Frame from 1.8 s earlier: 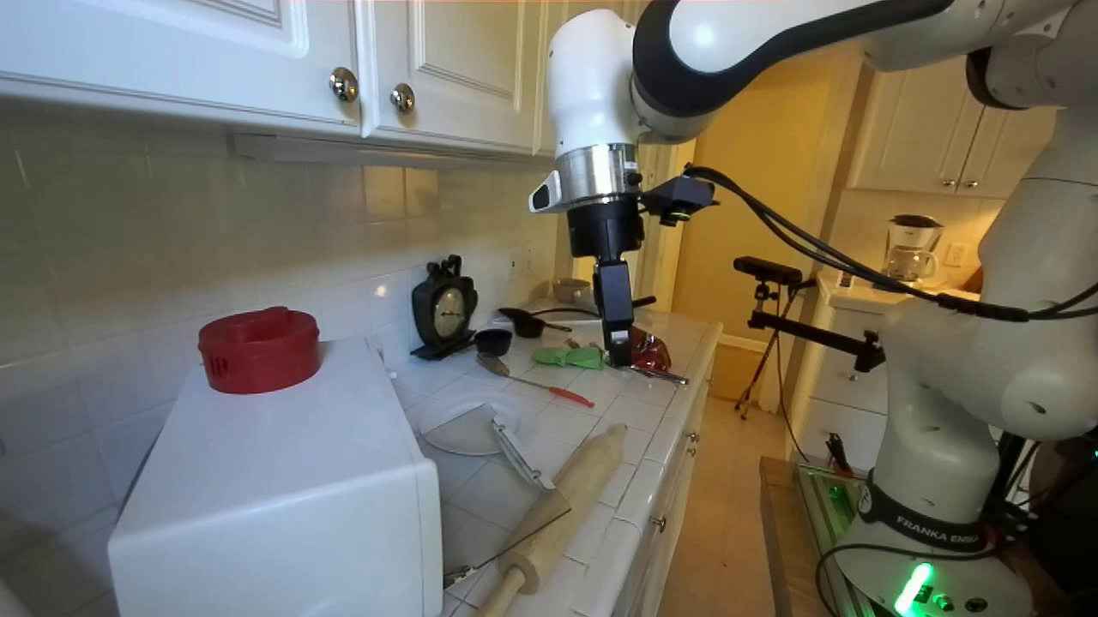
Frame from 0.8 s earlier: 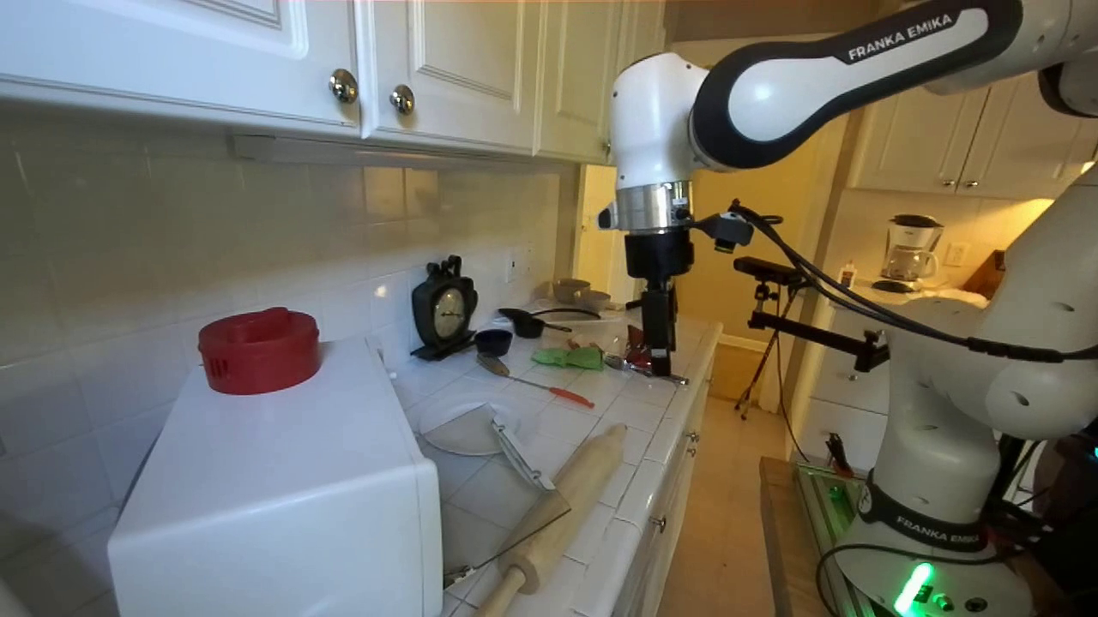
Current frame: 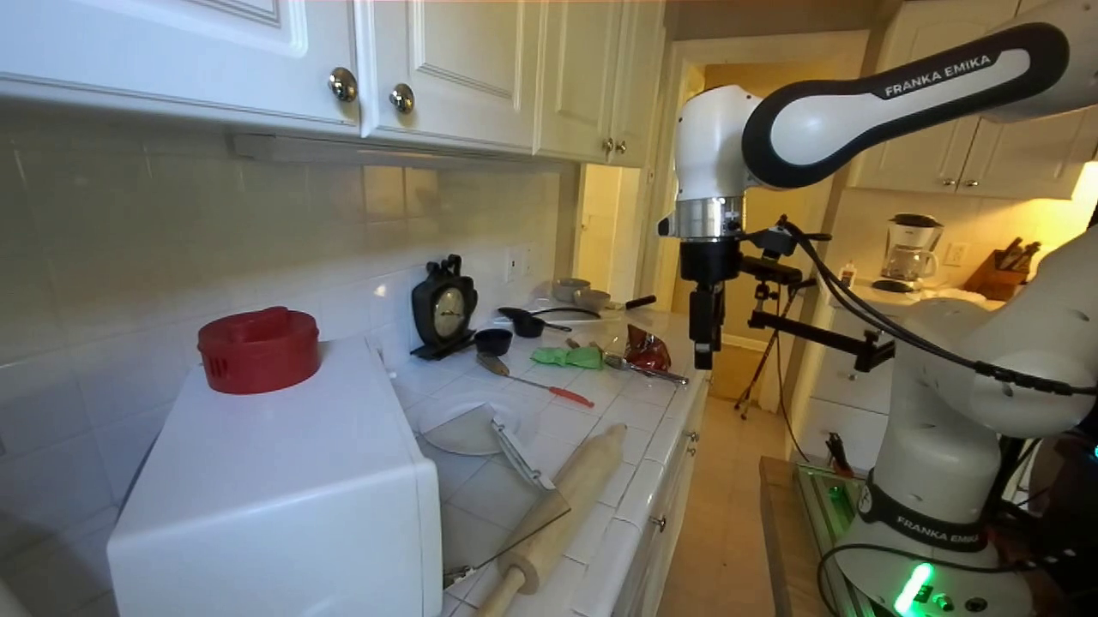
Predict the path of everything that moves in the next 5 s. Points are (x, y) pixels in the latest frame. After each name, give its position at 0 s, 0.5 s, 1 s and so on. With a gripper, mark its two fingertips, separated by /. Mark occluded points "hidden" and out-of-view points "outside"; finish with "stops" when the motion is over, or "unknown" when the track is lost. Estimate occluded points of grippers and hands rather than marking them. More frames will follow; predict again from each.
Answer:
gripper: (711, 350)/(702, 367) (694, 319)/(685, 340) (656, 310)/(640, 326) (638, 323)/(618, 330) (625, 326)/(603, 332) (623, 338)/(601, 346) (600, 349)/(578, 359) (571, 363)/(549, 374) (556, 377)/(529, 388) (565, 386)/(535, 395) (590, 381)/(562, 390)

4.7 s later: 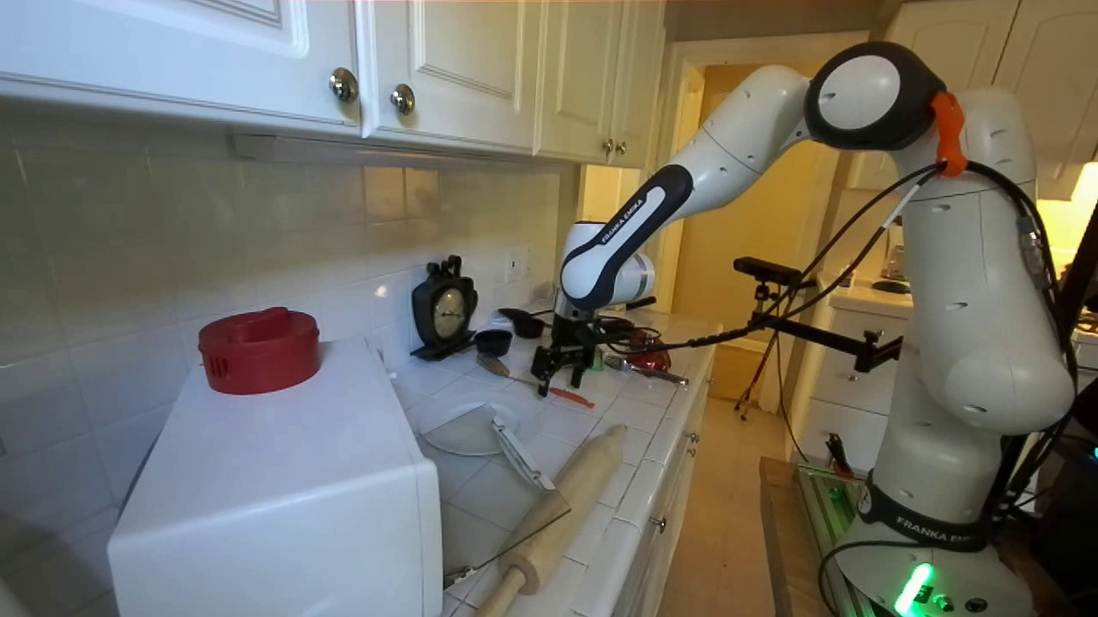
gripper: (573, 386)/(543, 394) (593, 382)/(567, 392) (597, 384)/(575, 397) (592, 384)/(571, 399) (582, 381)/(561, 396) (581, 387)/(560, 401) (581, 389)/(560, 404) (582, 392)/(561, 407) (580, 392)/(562, 406) (569, 397)/(561, 403) (568, 398)/(563, 402)

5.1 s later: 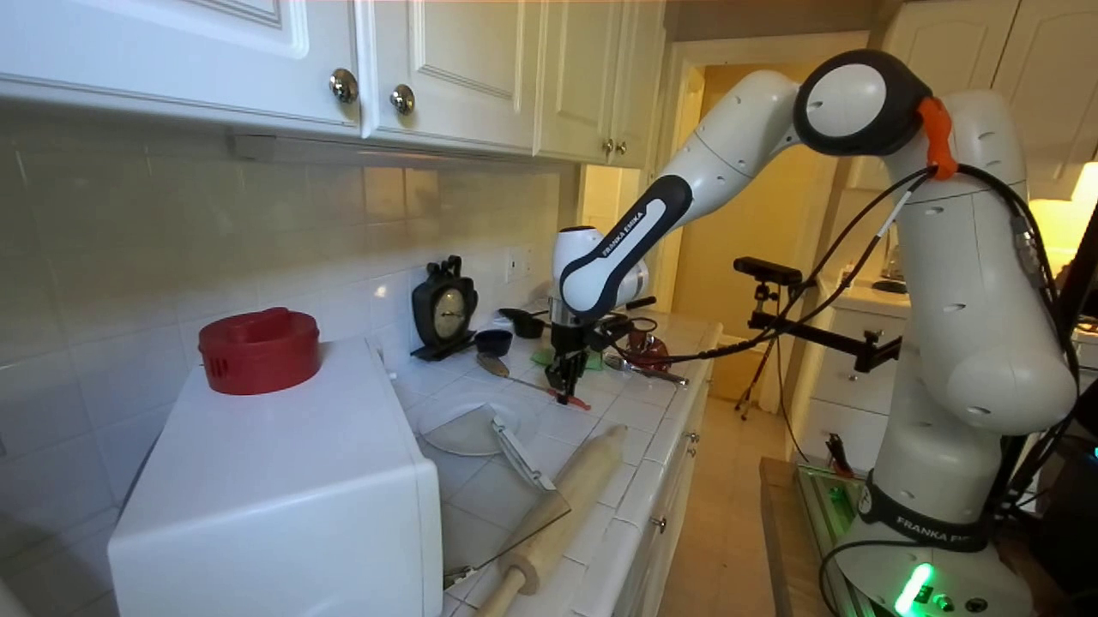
slotted spatula with orange handle: (527, 384) (529, 386) (537, 394) (556, 381) (557, 368) (551, 366) (549, 370) (541, 367) (506, 374) (481, 400) (481, 416)
gripper: (568, 398)/(563, 402) (569, 401)/(564, 406) (581, 408)/(576, 414) (604, 396)/(599, 403) (603, 378)/(598, 384) (603, 379)/(599, 386) (604, 382)/(601, 389) (598, 376)/(595, 383) (569, 370)/(569, 378) (544, 390)/(545, 399) (540, 393)/(542, 402)

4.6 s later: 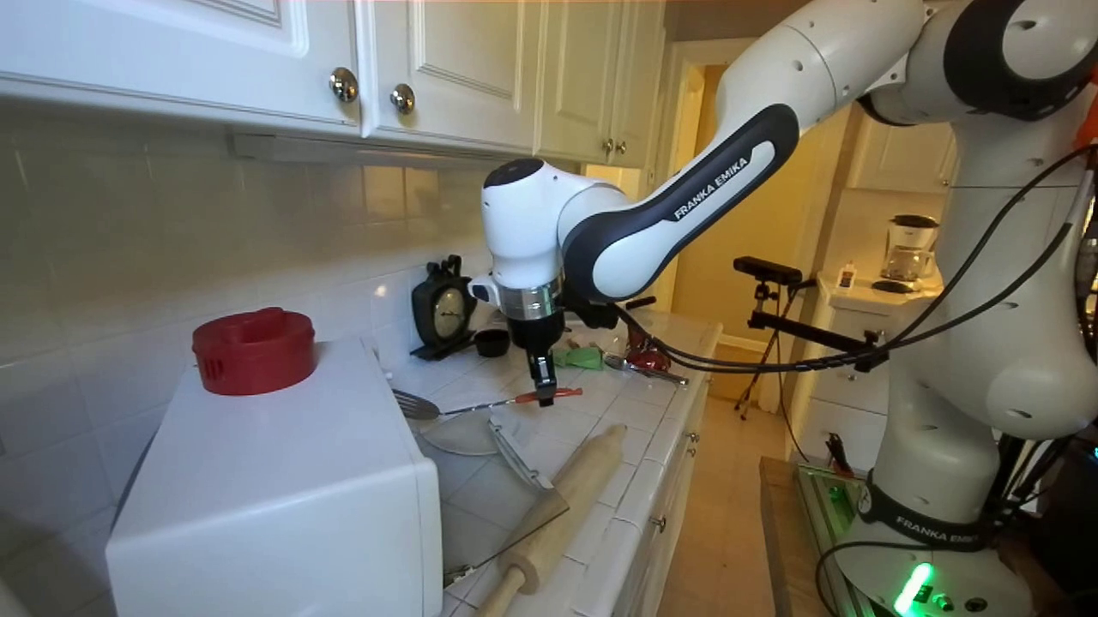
slotted spatula with orange handle: (477, 406) (482, 418) (487, 430) (488, 425) (486, 408) (479, 405) (486, 415) (497, 423) (493, 430) stops
gripper: (543, 393)/(544, 401) (539, 394)/(542, 403) (538, 412)/(541, 422) (559, 415)/(562, 426) (556, 388)/(560, 397) (549, 380)/(553, 389) (554, 386)/(560, 394) (563, 387)/(569, 394) (556, 382)/(563, 388) (544, 388)/(551, 394) (548, 389)/(556, 395)

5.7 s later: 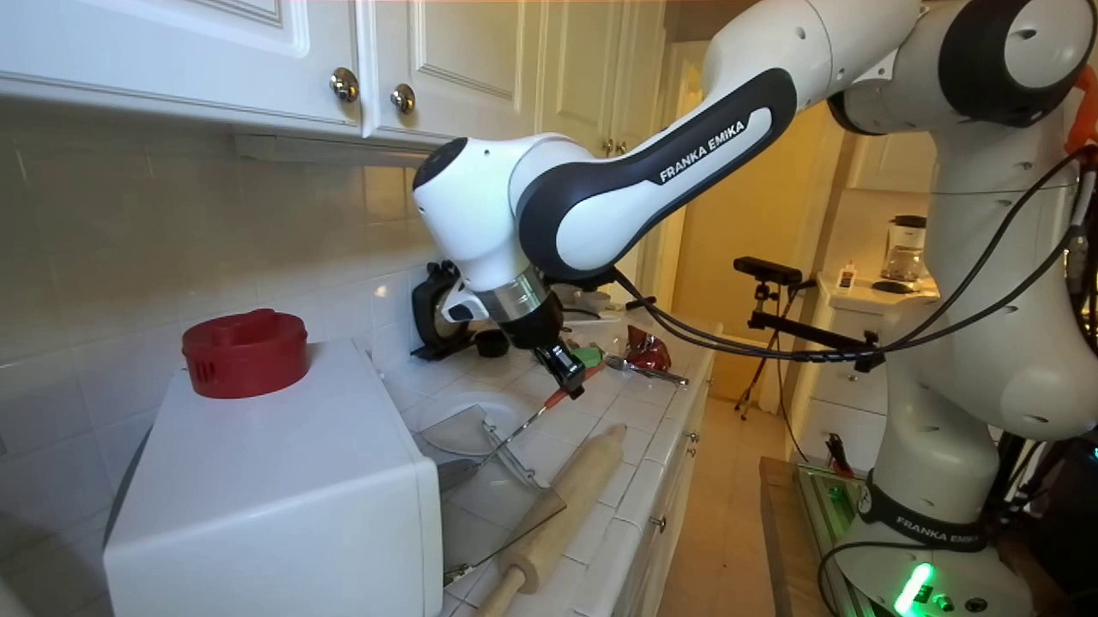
slotted spatula with orange handle: (504, 440) (508, 428) (511, 416) (509, 410) (497, 414) (488, 413) (479, 411) (467, 421) (456, 431) (447, 429) (438, 427)
gripper: (567, 384)/(575, 391) (584, 369)/(591, 377) (585, 356)/(592, 364) (578, 352)/(585, 360) (559, 357)/(566, 366) (550, 355)/(557, 364) (538, 358)/(546, 367) (530, 364)/(537, 373) (516, 378)/(524, 387) (508, 382)/(516, 391) (497, 374)/(504, 382)

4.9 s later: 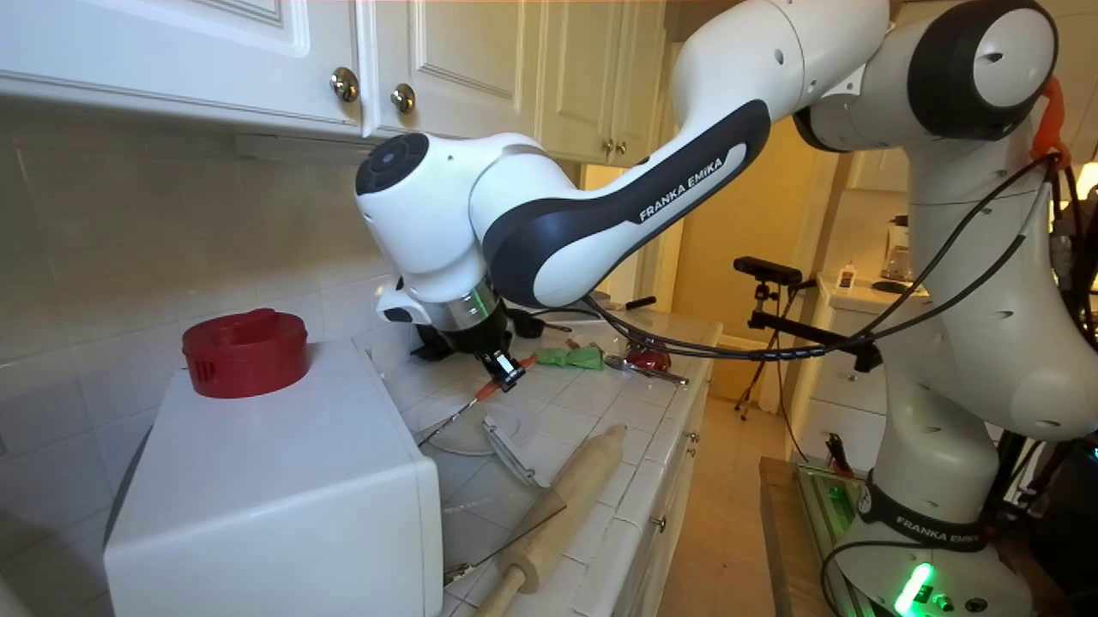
slotted spatula with orange handle: (439, 427) (433, 430) (424, 435) (411, 436) (393, 444) (378, 449) (369, 453) (368, 456) (367, 459) (387, 458) (407, 456)
gripper: (499, 375)/(507, 383) (487, 376)/(495, 384) (478, 383)/(486, 391) (464, 387)/(471, 396) (447, 395)/(454, 403) (425, 403)/(432, 412) (413, 403)/(421, 412) (414, 405)/(420, 415) (422, 418)/(428, 429) (444, 425)/(449, 437) (473, 417)/(478, 429)

